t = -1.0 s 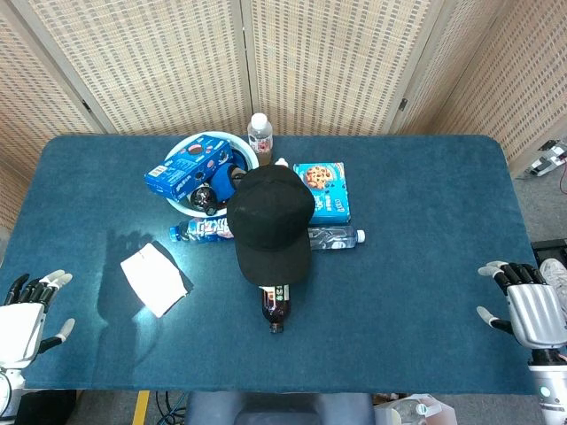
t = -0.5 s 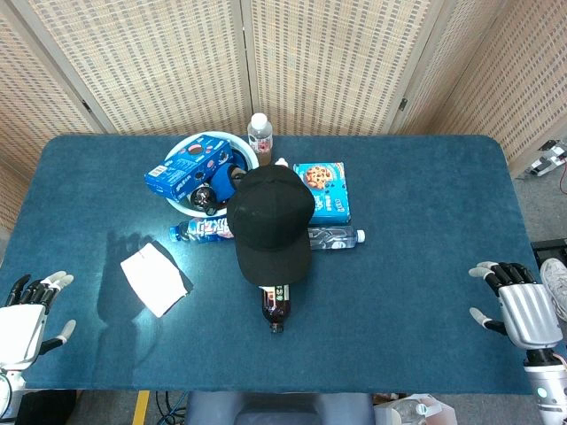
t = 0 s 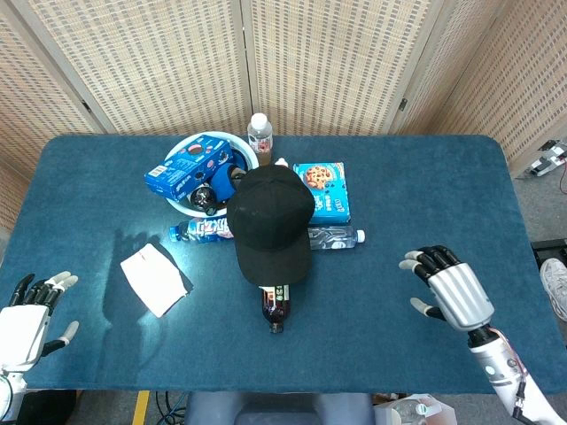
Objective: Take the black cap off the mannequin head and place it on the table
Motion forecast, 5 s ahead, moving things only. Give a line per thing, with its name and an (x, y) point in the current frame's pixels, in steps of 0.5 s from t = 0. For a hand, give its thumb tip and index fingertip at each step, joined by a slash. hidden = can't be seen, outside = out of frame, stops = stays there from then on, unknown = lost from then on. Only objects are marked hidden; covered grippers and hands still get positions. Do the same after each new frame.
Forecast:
black baseball cap: (271, 224) (271, 224) (271, 224) (271, 224) (270, 221) (271, 216) (267, 204) (260, 179) (266, 150) (312, 137) (376, 142)
left robot hand: (76, 322)/(77, 278) (75, 324)/(76, 279) (75, 325)/(76, 281) (74, 323)/(75, 281) (74, 322)/(76, 280) (74, 321)/(76, 279) (72, 321)/(74, 279) (72, 321)/(74, 279) (75, 321)/(77, 279) (80, 321)/(83, 279) (86, 323)/(89, 281)
right robot hand: (412, 300)/(400, 265) (350, 296)/(336, 269) (316, 288)/(302, 265) (299, 283)/(284, 262) (290, 280)/(274, 258) (283, 268)/(270, 248) (275, 248)/(261, 226) (272, 214)/(256, 189) (299, 173)/(288, 151) (359, 153)/(352, 132) (417, 156)/(412, 137)

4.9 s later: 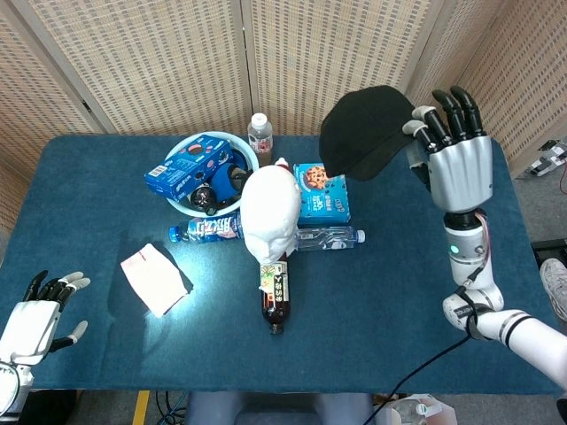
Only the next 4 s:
black baseball cap: (369, 132) (404, 181) (408, 205) (396, 220) (394, 232) (400, 240) (402, 247) stops
left robot hand: (85, 322)/(89, 281) (88, 324)/(92, 282) (87, 324)/(91, 282) (87, 327)/(92, 286) (88, 330)/(92, 289) (86, 333)/(91, 291) (84, 335)/(88, 293) stops
right robot hand: (410, 149)/(405, 129) (444, 187)/(439, 170) (442, 209)/(440, 196) (425, 241)/(423, 225) (424, 267)/(420, 242) (433, 281)/(428, 237) (436, 294)/(429, 241) (455, 297)/(451, 247) (474, 292)/(475, 248)

